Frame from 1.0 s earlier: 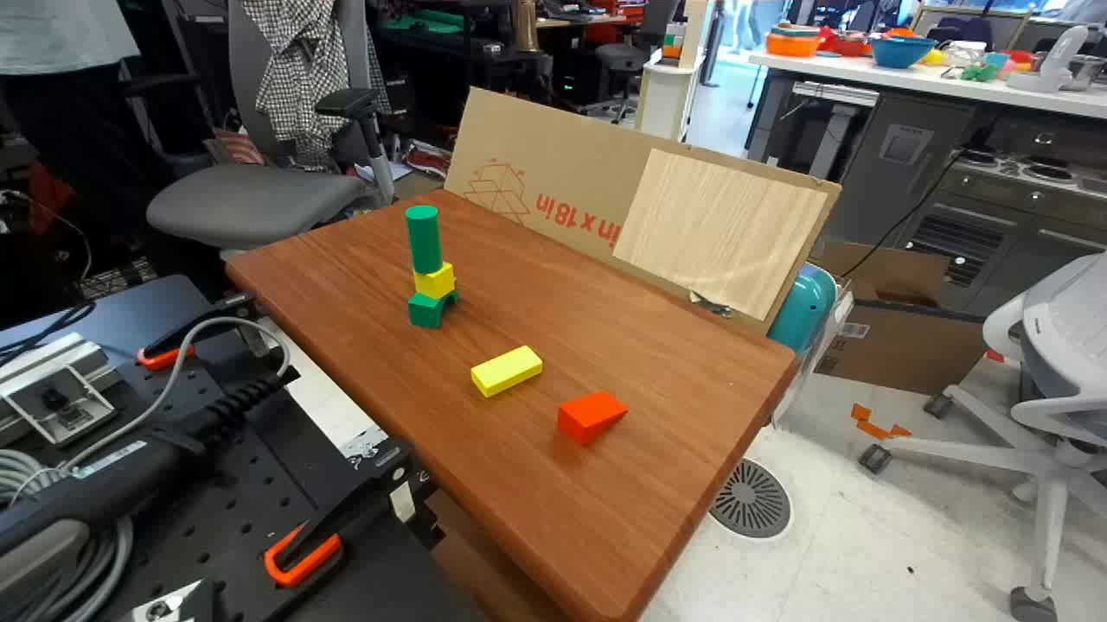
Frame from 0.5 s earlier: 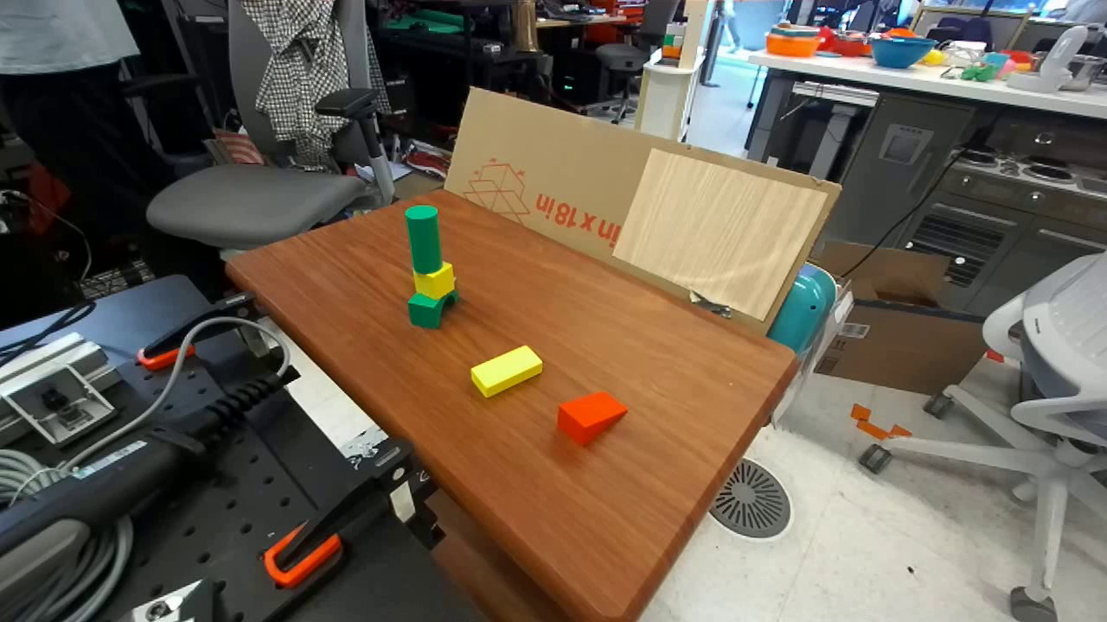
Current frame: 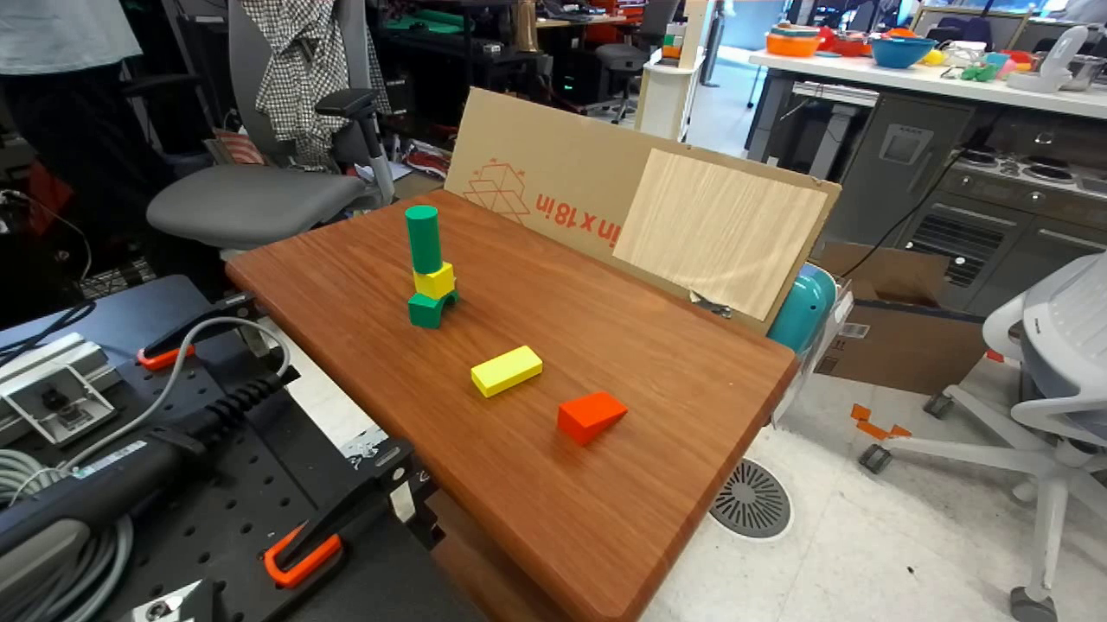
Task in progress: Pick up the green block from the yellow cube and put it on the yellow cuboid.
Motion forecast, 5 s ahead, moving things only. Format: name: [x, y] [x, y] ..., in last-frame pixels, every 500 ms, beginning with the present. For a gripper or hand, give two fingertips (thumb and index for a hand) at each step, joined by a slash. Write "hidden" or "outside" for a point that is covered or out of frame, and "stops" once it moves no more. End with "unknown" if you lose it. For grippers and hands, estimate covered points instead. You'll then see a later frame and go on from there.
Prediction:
human hand: outside outside outside outside outside outside outside outside [77, 133]/[73, 149] [104, 140]/[97, 157] [120, 139]/[111, 157]
gripper: outside outside outside outside outside [374, 125]/[291, 99] [426, 156]/[348, 127] [452, 198]/[382, 166] [467, 230]/[402, 196] [450, 235]/[392, 198] [451, 236]/[409, 208]

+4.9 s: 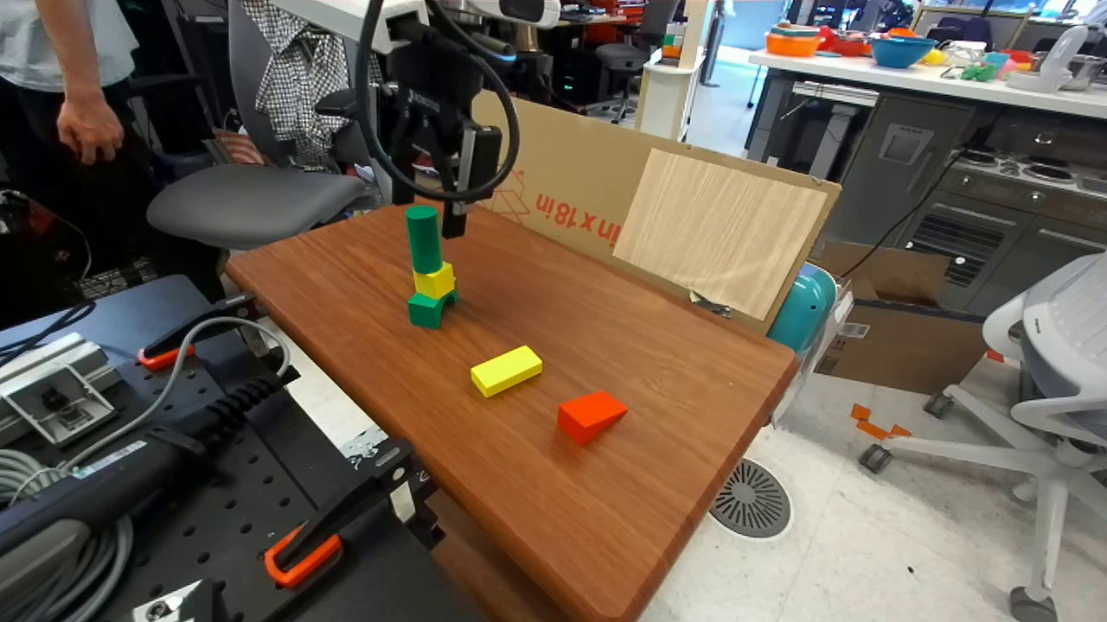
green cylinder block: [424, 240] [429, 241] [431, 240] [442, 232] [481, 273] [487, 339] [470, 371] [485, 350] [503, 335] [511, 334] [517, 333]
human hand: [119, 138]/[111, 157] [121, 141]/[113, 159] [118, 144]/[114, 161] [110, 147]/[105, 162] [126, 145]/[121, 162] [108, 147]/[102, 162] [121, 145]/[116, 164] [122, 145]/[116, 162] [128, 143]/[123, 161] [88, 147]/[84, 163] [54, 150]/[50, 166]
gripper: [452, 234]/[405, 204] [441, 236]/[422, 223] [442, 236]/[423, 223] [452, 225]/[433, 213] [492, 266]/[474, 249] [500, 338]/[483, 315] [479, 373]/[464, 348] [494, 349]/[478, 326] [513, 336]/[497, 315] [532, 334]/[506, 306] [548, 308]/[496, 258]

